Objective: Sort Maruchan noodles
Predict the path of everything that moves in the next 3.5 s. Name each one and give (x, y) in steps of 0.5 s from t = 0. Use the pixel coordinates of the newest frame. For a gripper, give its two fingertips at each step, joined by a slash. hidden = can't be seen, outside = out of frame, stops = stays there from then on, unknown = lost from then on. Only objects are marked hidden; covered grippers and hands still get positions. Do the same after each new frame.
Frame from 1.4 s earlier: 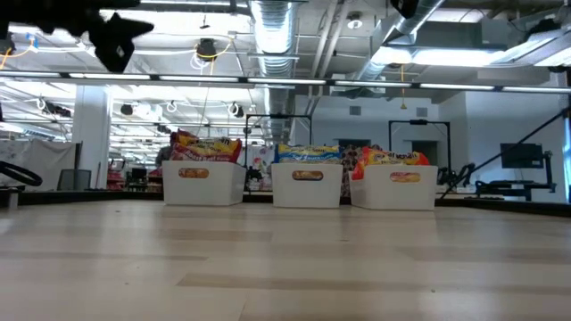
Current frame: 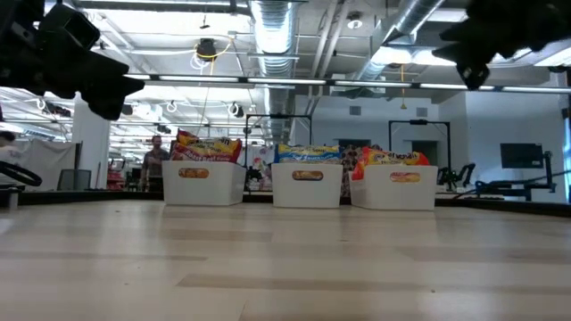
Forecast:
robot's right gripper: (437, 32)/(429, 50) (467, 62)/(456, 79) (460, 92)/(452, 107) stops

